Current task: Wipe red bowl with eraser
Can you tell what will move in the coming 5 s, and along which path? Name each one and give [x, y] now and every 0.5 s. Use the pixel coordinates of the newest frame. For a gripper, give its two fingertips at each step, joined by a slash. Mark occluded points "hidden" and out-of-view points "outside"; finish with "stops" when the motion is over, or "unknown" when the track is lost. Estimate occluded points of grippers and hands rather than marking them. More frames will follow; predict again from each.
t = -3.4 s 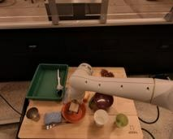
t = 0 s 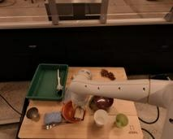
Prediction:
whiteboard eraser: [79, 114] [76, 113] [72, 112] [69, 114] [75, 115] [82, 114] [76, 110] [69, 111] [69, 119] [78, 120] [77, 112]
robot's right gripper: [78, 110]/[77, 110] [80, 106]/[79, 106] [72, 104]/[71, 104] [68, 111]/[67, 111] [73, 116]/[72, 116] [81, 110]/[79, 110] [75, 106]/[74, 106] [67, 108]/[66, 108] [66, 116]/[65, 116] [76, 116]/[74, 116] [78, 108]/[77, 108]

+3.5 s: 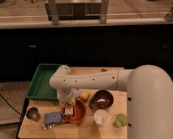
whiteboard eraser: [69, 111] [69, 119] [78, 120] [77, 112] [72, 110] [68, 116] [77, 118] [78, 114] [73, 109] [75, 113] [77, 118]
robot's right gripper: [67, 108]/[66, 108] [66, 116]/[65, 116] [76, 116]/[74, 116] [78, 108]/[77, 108] [68, 106]/[67, 107] [65, 113]/[64, 113] [75, 116]/[74, 116] [78, 110]/[77, 110] [71, 106]/[70, 106] [66, 111]/[65, 111] [74, 115]/[73, 116]

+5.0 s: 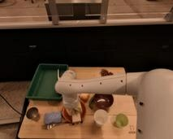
whiteboard eraser: [77, 118] [82, 113] [76, 108] [73, 107] stops
robot's right gripper: [74, 115]/[73, 116] [79, 110]/[78, 110] [75, 105]/[73, 105] [70, 105]/[69, 105] stops

